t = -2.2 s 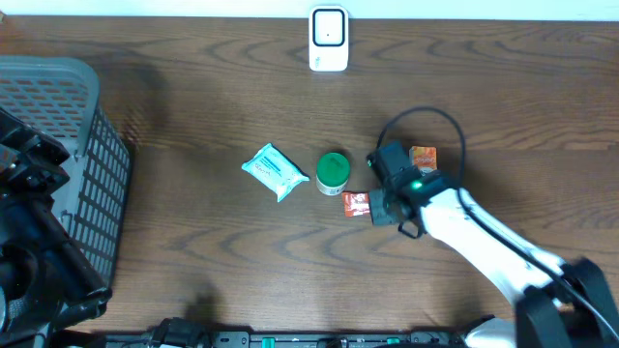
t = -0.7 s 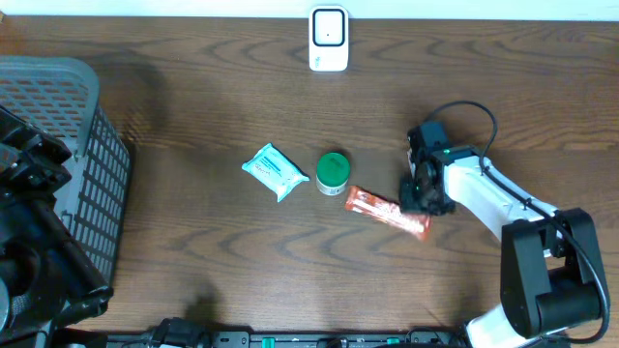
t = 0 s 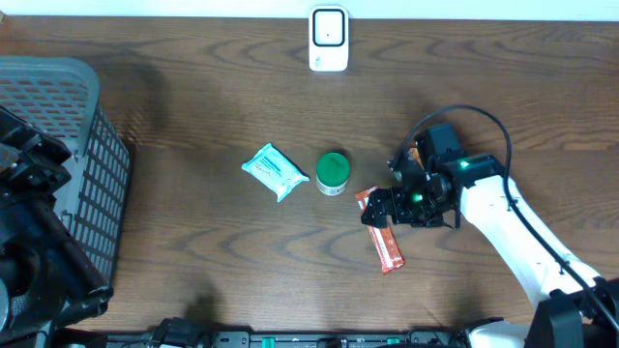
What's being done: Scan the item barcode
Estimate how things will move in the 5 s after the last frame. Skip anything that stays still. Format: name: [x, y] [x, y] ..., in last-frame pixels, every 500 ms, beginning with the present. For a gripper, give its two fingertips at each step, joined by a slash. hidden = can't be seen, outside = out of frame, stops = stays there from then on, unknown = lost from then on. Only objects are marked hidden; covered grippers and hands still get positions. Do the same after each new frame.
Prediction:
red snack bar: [380, 230] [380, 230] [377, 231] [369, 212] [364, 177] [362, 151] [364, 103] [359, 36] hidden hidden hidden
robot's right gripper: [363, 219]/[402, 219] [363, 216]/[393, 207] [373, 225]/[378, 223] [371, 228]/[371, 228] [364, 160]/[364, 160] [360, 153]/[360, 153] [370, 87]/[370, 87] [356, 49]/[356, 49] outside [311, 4]/[311, 4] [287, 40]/[287, 40]

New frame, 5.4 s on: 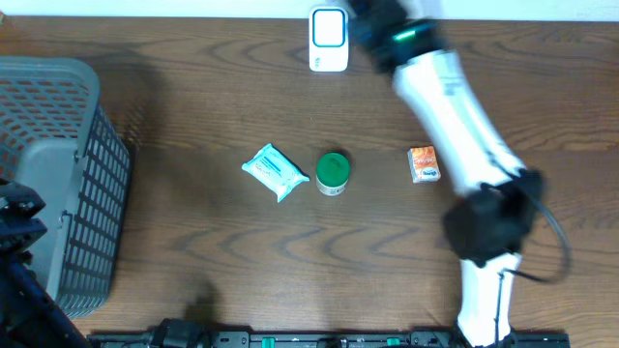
red snack bar: hidden [573, 135] [613, 223] stops
small orange box: [424, 163] [424, 163] [424, 163] [424, 163] [424, 163] [413, 161] [403, 152] stops
robot's right gripper: [388, 7]/[388, 7] [581, 118]/[581, 118] [594, 162]/outside [528, 96]/[537, 102] [467, 169]/[467, 169] [422, 176]/[422, 176] [373, 166]/[386, 171] [386, 129]/[426, 142] [374, 124]/[416, 140] [392, 137]/[434, 154] [391, 141]/[432, 156]

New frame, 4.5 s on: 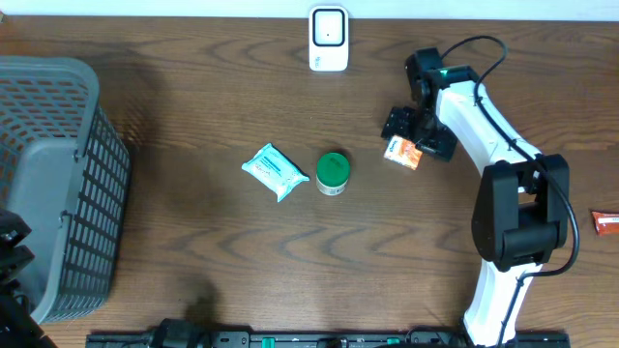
small orange box: [403, 153] [402, 154] [405, 157] [402, 174] [397, 189] [384, 145] [370, 87] hidden hidden hidden [586, 102]
robot's right gripper: [392, 137]/[434, 154] [391, 141]/[432, 156] [393, 149]/[421, 158] [389, 164]/[419, 172] [378, 186]/[406, 194] [367, 165]/[388, 173] [352, 50]/[374, 50] outside [320, 23]/[343, 20] [353, 23]/[380, 19] [589, 92]/[616, 99]

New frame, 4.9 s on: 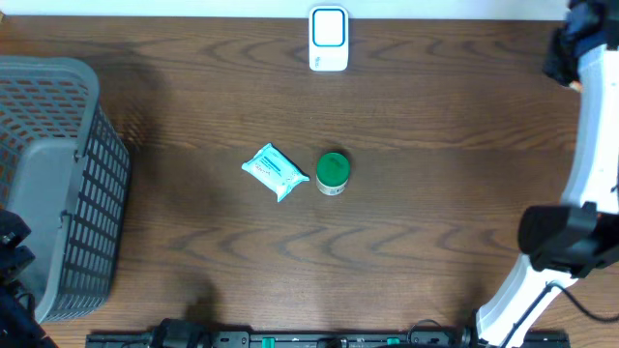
small orange box: [582, 81] [604, 185] [593, 200] stops
white jar with green lid: [333, 174] [333, 174] [333, 174] [333, 174] [333, 174] [333, 174] [338, 173] [343, 181] [343, 173] [339, 165] [325, 94]
robot's right gripper: [573, 66]/[602, 71] [604, 173]/outside [616, 88]/outside [331, 79]/[379, 78] [309, 154]/[356, 150] [312, 181]/[355, 173] [322, 180]/[351, 173] [329, 186]/[357, 181] [321, 173]/[348, 176] [321, 167]/[347, 172] [307, 99]/[324, 104]

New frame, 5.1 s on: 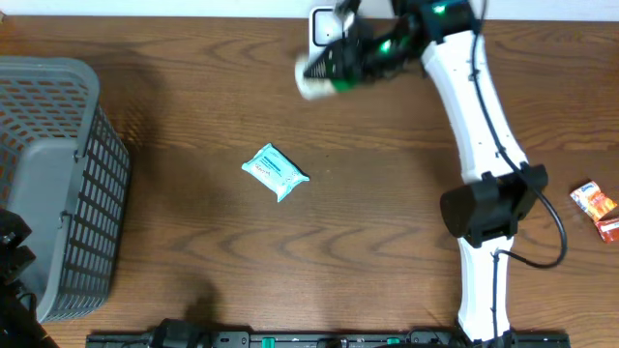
red snack bar: [614, 228] [614, 228] [614, 228] [614, 228] [614, 228] [614, 228] hidden hidden hidden [615, 243] [615, 243]
small orange box: [593, 200] [593, 200] [593, 200] [593, 200] [593, 200] [593, 200] [593, 200] hidden hidden [595, 222] [595, 222]
white jar with green lid: [323, 76] hidden hidden hidden hidden [579, 114] [595, 162] stops
teal wipes packet: [275, 172] [275, 172] [275, 172] [275, 172] [275, 172] [275, 172] [275, 172] [275, 172] [275, 172] [274, 172] [304, 172]
robot's right gripper: [307, 68]/[323, 69] outside [316, 9]/[344, 4] [322, 10]/[350, 6] [427, 27]/[461, 26] [583, 111]/[613, 128] [581, 143]/outside [495, 36]/[546, 55] [281, 156]/[316, 153] [279, 175]/[305, 175] [309, 181]/[309, 181]

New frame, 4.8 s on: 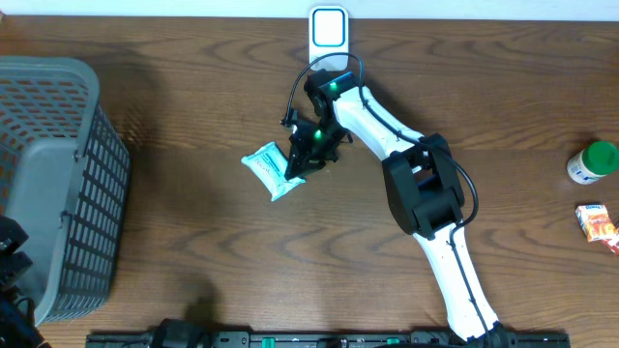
teal wipes packet: [273, 171] [332, 165] [364, 147] [354, 171] [343, 191] [325, 201] [289, 189] [294, 186] [292, 190] stops
robot's right gripper: [289, 177]/[289, 177] [396, 130]/[396, 130] [379, 174]/[379, 174] [308, 239]/[339, 216] [337, 216]/[364, 199] [360, 209]/[360, 209] [302, 197]/[302, 197] [339, 171]/[342, 171] [318, 164]/[337, 167] [297, 181]/[300, 182] [311, 175]/[311, 175]

